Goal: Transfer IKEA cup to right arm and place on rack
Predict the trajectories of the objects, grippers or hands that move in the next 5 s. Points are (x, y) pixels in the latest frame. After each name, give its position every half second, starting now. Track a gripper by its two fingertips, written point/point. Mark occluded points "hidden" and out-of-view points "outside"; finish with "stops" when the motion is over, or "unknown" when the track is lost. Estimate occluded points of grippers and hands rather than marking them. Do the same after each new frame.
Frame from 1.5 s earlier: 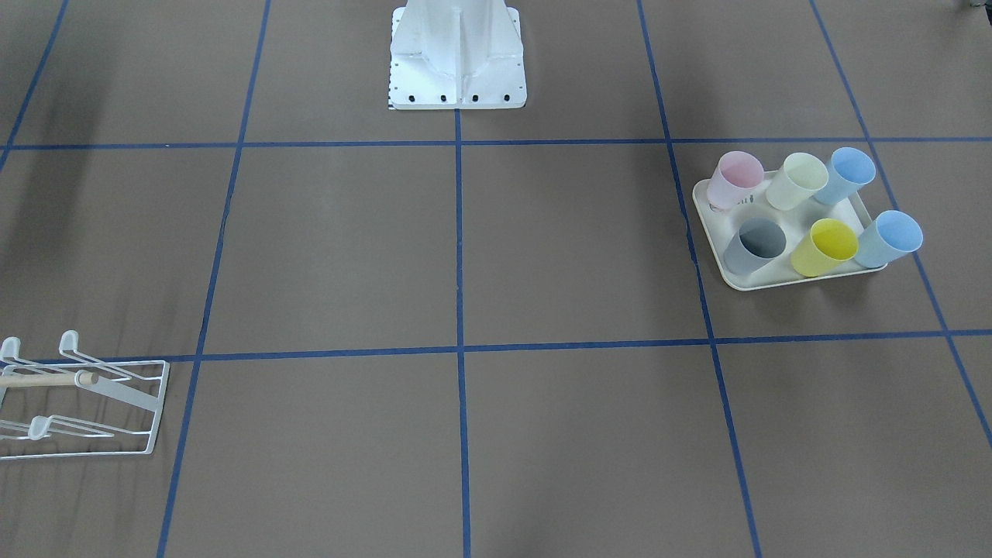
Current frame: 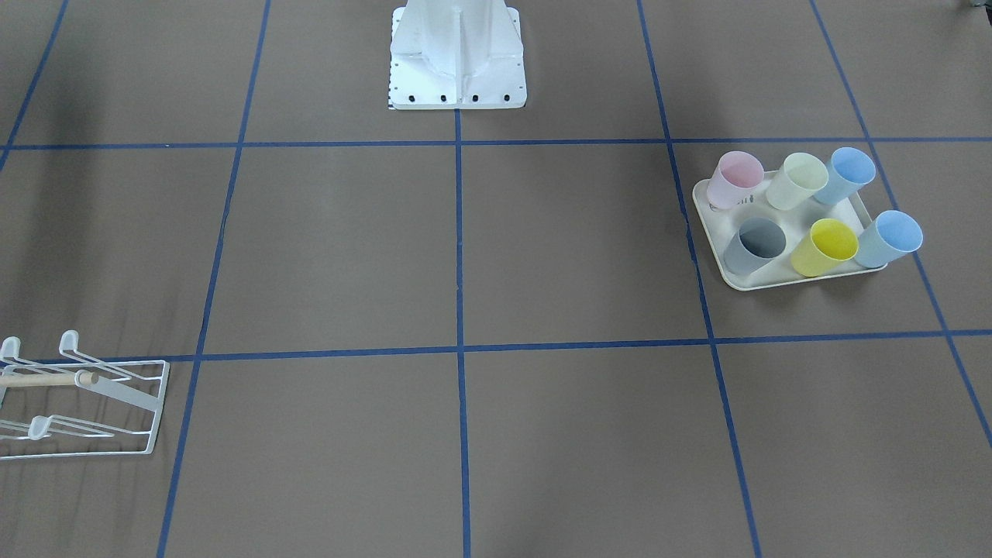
light blue cup: (890, 239) (890, 239) (890, 239) (890, 239) (890, 239) (890, 239) (890, 239) (890, 239) (892, 238) (910, 232) (928, 226)
robot's left gripper: outside outside outside outside outside/(968, 207) outside/(934, 223) (959, 248)/(903, 225) (932, 248)/(902, 234) (923, 246)/(905, 238) (911, 246)/(910, 245) (960, 242)/(959, 241)
robot's right gripper: outside outside outside (65, 136)/(9, 178) (202, 161)/(149, 197) (246, 154)/(195, 190) (248, 152)/(197, 189) (247, 153)/(196, 190) (247, 155)/(195, 191) (249, 155)/(197, 192) (281, 167)/(226, 205)

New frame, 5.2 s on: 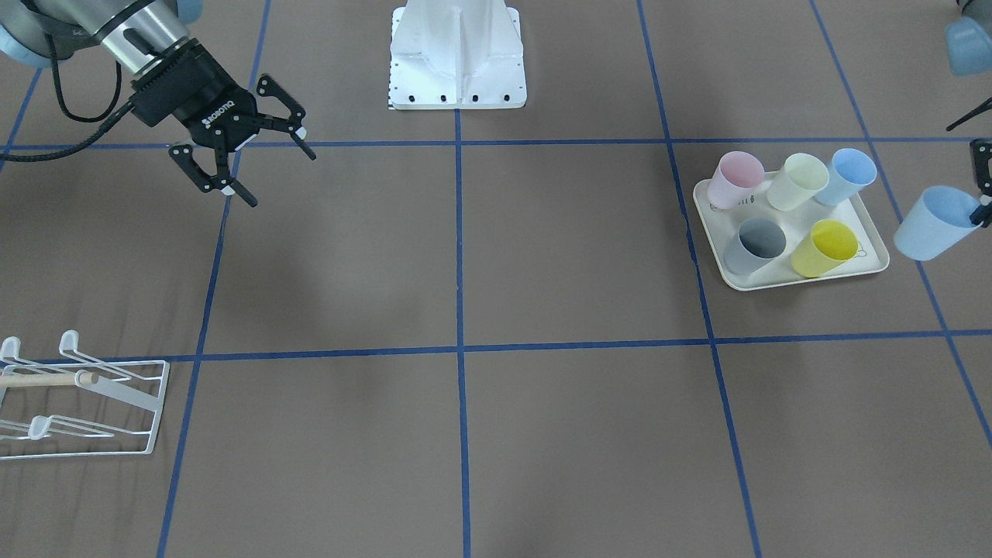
light blue cup: (936, 223) (854, 138) (746, 97) (620, 85) (495, 74) (465, 83) (463, 99) (460, 114) (460, 111) (460, 107) (419, 156)
robot's left gripper: (976, 223)/(974, 222) (911, 138)/(910, 137) (764, 82)/(763, 81) (582, 69)/(581, 68) (513, 80)/(512, 79) (489, 101)/(488, 100) (491, 119)/(490, 119) (493, 127)/(492, 126) (492, 127)/(491, 126) (500, 124)/(481, 106) (565, 143)/(525, 103)
robot's right gripper: (312, 160)/(258, 203) (365, 126)/(326, 179) (401, 122)/(373, 171) (443, 115)/(420, 163) (450, 110)/(427, 159) (459, 103)/(436, 152) (461, 99)/(438, 149) (461, 101)/(438, 151) (462, 107)/(443, 148) (463, 104)/(447, 140) (452, 118)/(434, 153)

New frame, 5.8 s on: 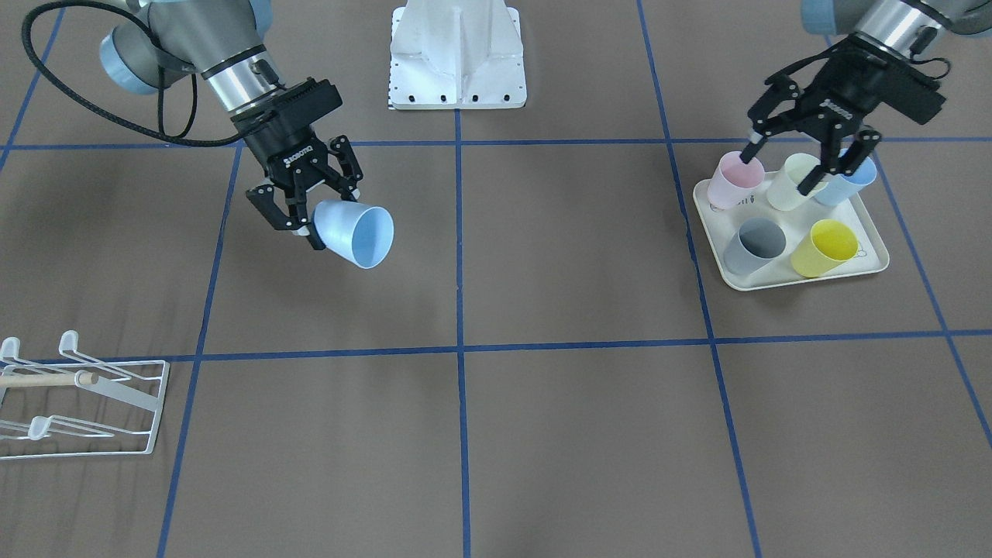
light blue cup: (353, 233) (197, 296) (40, 359) hidden hidden hidden hidden (0, 422) (2, 425) (5, 429) (10, 432)
robot's left gripper: (798, 191)/(746, 161) (872, 185)/(811, 160) stops
robot's right gripper: (359, 220)/(325, 247) (192, 277)/(150, 302) outside outside outside outside outside outside outside outside outside

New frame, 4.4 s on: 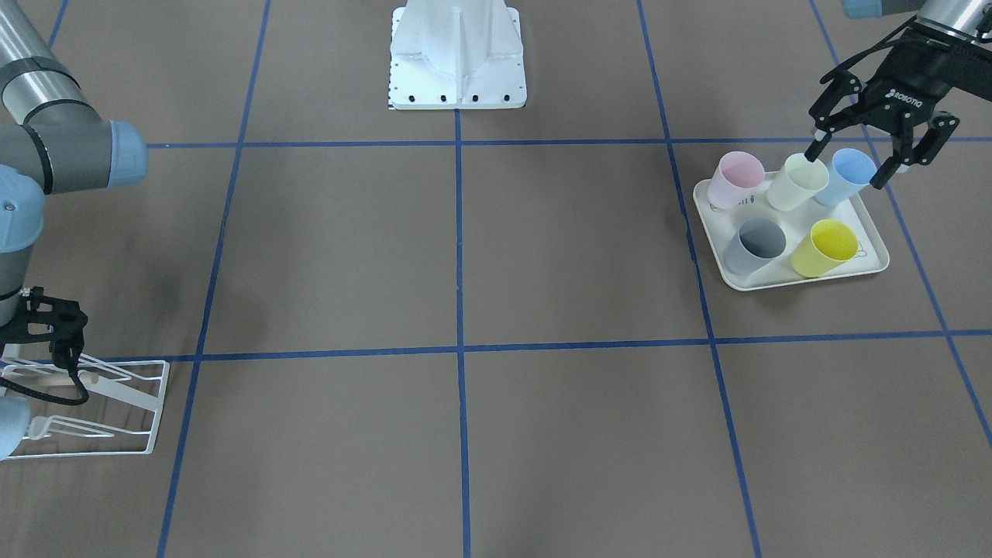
light blue cup: (3, 428) (9, 431) (14, 435) stops
yellow cup: (825, 248) (825, 248) (825, 248) (825, 248) (825, 248) (825, 248) (825, 248) (826, 242) (829, 231) (832, 220) (750, 148)
robot's left gripper: (871, 185)/(810, 160) (871, 184)/(810, 158) (872, 184)/(810, 159) (874, 186)/(813, 162) (866, 205)/(806, 188) (887, 229)/(828, 215) (889, 246)/(835, 233) (867, 258)/(845, 253) (854, 254)/(853, 254) (864, 226)/(863, 226) (791, 159)/(790, 158)
robot's right gripper: outside outside (30, 370)/(2, 427) (211, 292)/(161, 338) (347, 213)/(293, 253) (387, 179)/(336, 221) (393, 176)/(343, 217) (394, 175)/(345, 217) (401, 174)/(355, 214) (426, 176)/(383, 214) (467, 180)/(432, 222)

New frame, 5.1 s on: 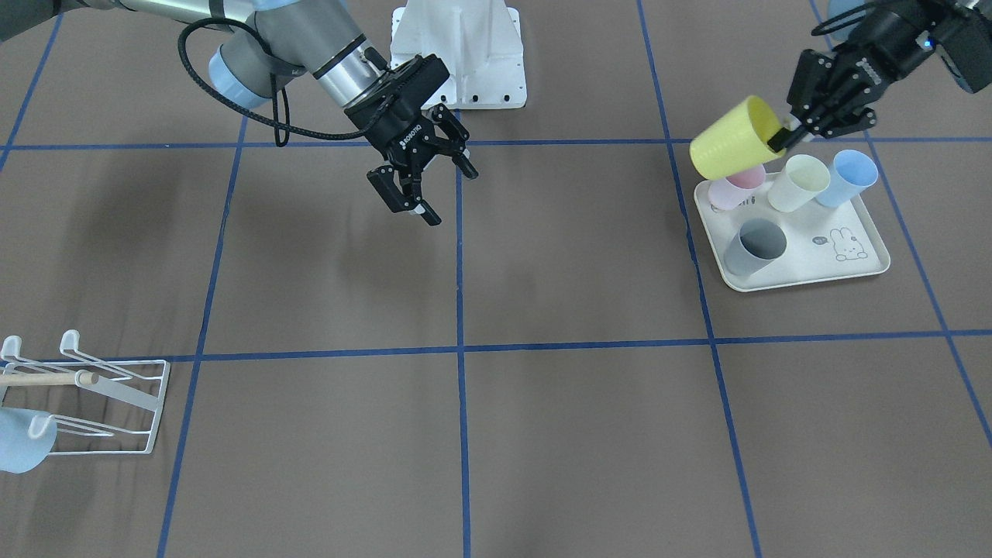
yellow cup: (738, 138) (644, 118) (553, 98) (545, 98) (529, 105) (513, 114) (502, 121) (500, 124) (499, 124) (498, 122) (478, 150)
robot's left gripper: (772, 150)/(771, 149) (643, 119)/(642, 118) (588, 116)/(587, 115) (578, 117)/(577, 115) (562, 113)/(561, 111) (540, 128)/(539, 127) (533, 138)/(532, 137) (531, 142)/(530, 141) (530, 141)/(529, 139) (530, 140)/(524, 134) (560, 155)/(529, 120)
robot's right gripper: (471, 179)/(437, 221) (485, 165)/(458, 209) (491, 147)/(467, 192) (498, 129)/(477, 175) (501, 124)/(480, 169) (504, 118)/(484, 163) (504, 115)/(484, 160) (501, 113)/(482, 158) (502, 118)/(483, 159) (501, 126)/(486, 158) (499, 127)/(484, 159)

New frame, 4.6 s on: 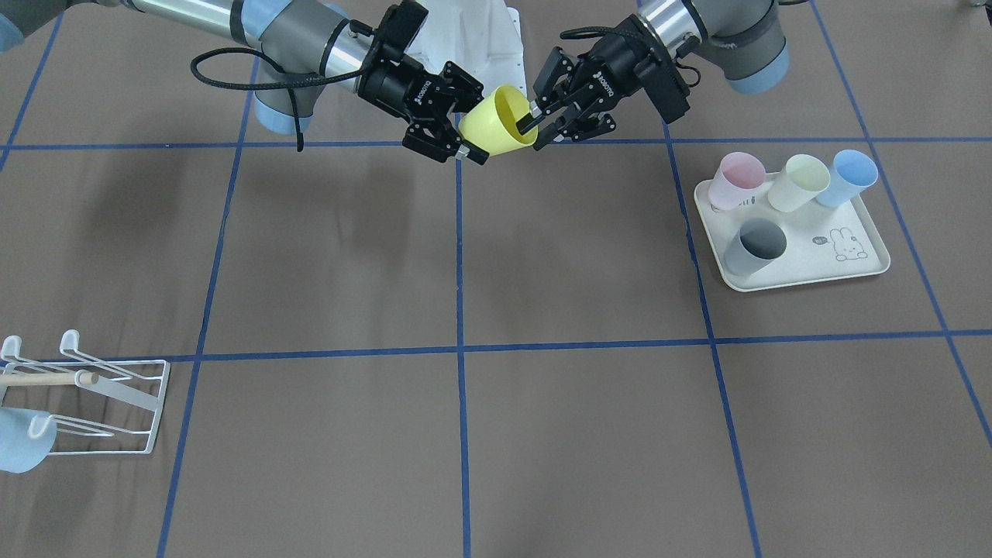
yellow cup: (498, 121) (470, 161) (443, 202) (327, 259) (181, 321) (35, 383) (17, 402) (8, 418) (2, 432) (15, 429) (23, 428)
robot's left gripper: (533, 142)/(522, 130) (582, 166)/(544, 128) (661, 171)/(606, 143) (783, 164)/(716, 142) (854, 157)/(783, 135) (851, 155)/(781, 132) (844, 153)/(775, 129) stops
robot's right gripper: (502, 125)/(487, 157) (494, 137)/(478, 169) (454, 199)/(433, 228) (334, 257)/(310, 282) (132, 322)/(116, 351) outside outside outside outside outside outside

